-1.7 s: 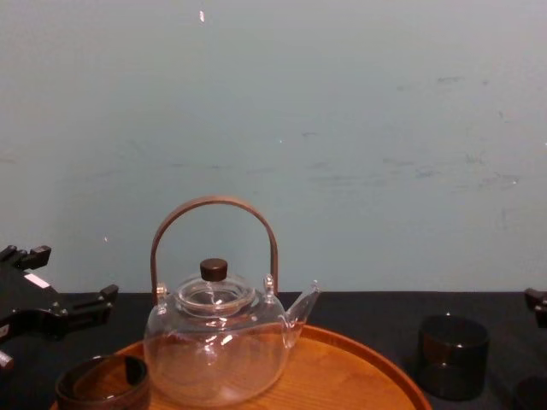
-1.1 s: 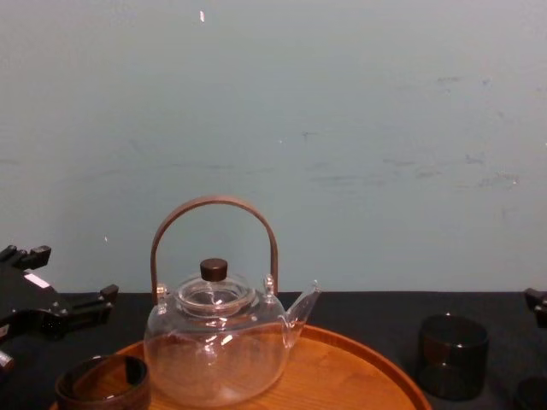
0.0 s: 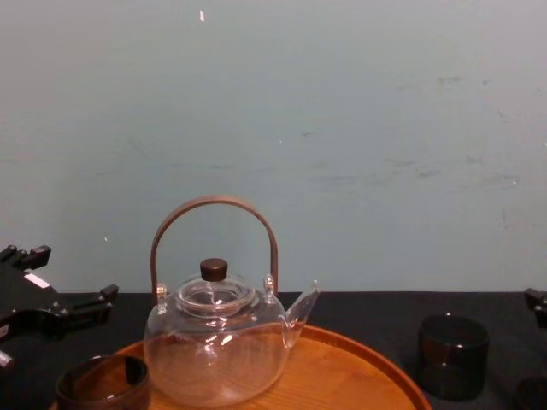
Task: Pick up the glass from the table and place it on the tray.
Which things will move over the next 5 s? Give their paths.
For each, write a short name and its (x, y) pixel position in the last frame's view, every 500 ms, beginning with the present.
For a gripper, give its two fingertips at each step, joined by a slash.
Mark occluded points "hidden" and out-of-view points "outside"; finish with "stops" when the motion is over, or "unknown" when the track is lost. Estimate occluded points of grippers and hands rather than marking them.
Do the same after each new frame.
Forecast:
right gripper: (529, 298)/(545, 261) (528, 312)/(545, 274) (526, 327)/(545, 287) (519, 357)/(545, 317) (517, 386)/(545, 344) (518, 402)/(545, 362) (518, 408)/(545, 372) outside outside outside outside

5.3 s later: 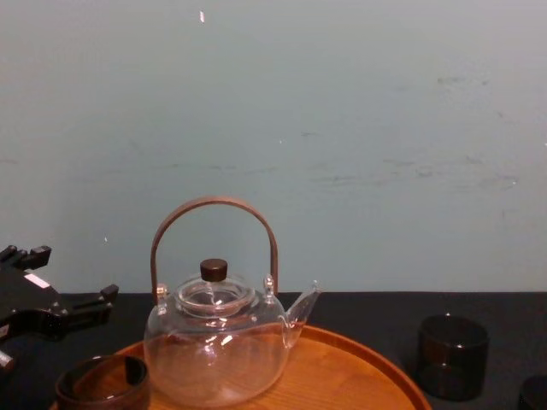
dark tinted glass: (538, 399) (538, 398) (533, 395) (531, 390) (528, 384) (483, 378) (428, 376) (375, 387) (336, 395) (302, 400) (290, 404)
right gripper: outside outside (511, 408)/(545, 393) (505, 407)/(545, 381) (499, 404)/(545, 370) (446, 400)/(501, 360) (384, 399)/(444, 357) (332, 408)/(387, 371) (295, 408)/(348, 385) (266, 408)/(316, 395) (256, 408)/(303, 407)

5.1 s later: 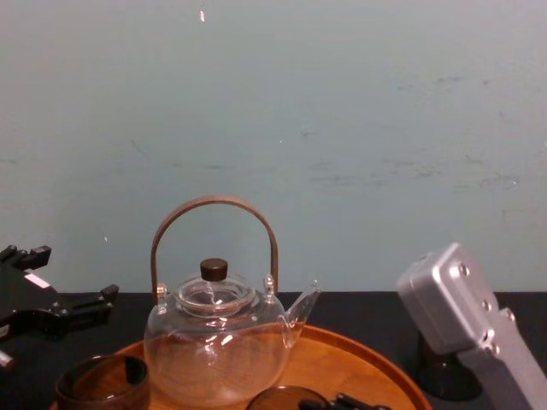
right gripper: (255, 408)/(302, 408) (259, 408)/(308, 408) (264, 408)/(314, 408) (298, 408)/(349, 403) (375, 408)/(430, 385) (453, 407)/(511, 367) (484, 391)/(541, 352) (484, 377)/(540, 341) (469, 370)/(523, 335) (450, 366)/(503, 331) (440, 354)/(492, 320)

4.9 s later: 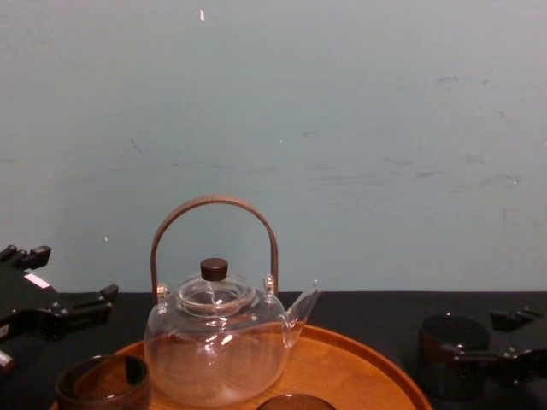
dark tinted glass: (453, 357) (453, 357) (453, 357) (453, 356) (445, 353) (436, 349) (426, 344) (403, 351) (379, 358) (364, 368) (358, 380)
right gripper: (443, 354)/(494, 320) (431, 352)/(483, 320) (425, 352)/(476, 319) (426, 351)/(474, 321) (419, 349)/(466, 316) (409, 347)/(457, 309) (400, 344)/(448, 302) (377, 352)/(424, 308) (354, 360)/(399, 314) (338, 372)/(384, 325) (332, 386)/(377, 338)

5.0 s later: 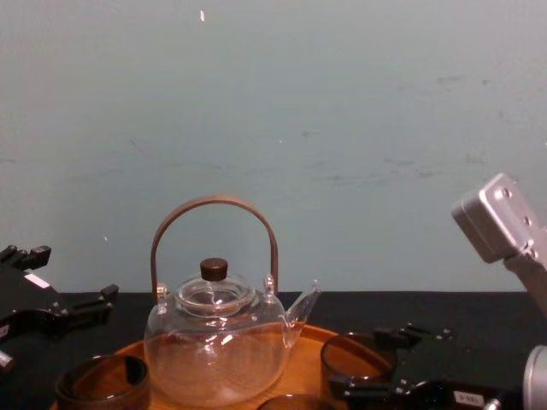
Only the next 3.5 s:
right gripper: (332, 386)/(377, 338) (334, 385)/(379, 336) (336, 381)/(384, 330) (354, 339)/(404, 291) (399, 310)/(455, 264) (428, 315)/(486, 270) (450, 327)/(511, 282) (473, 339)/(535, 295)

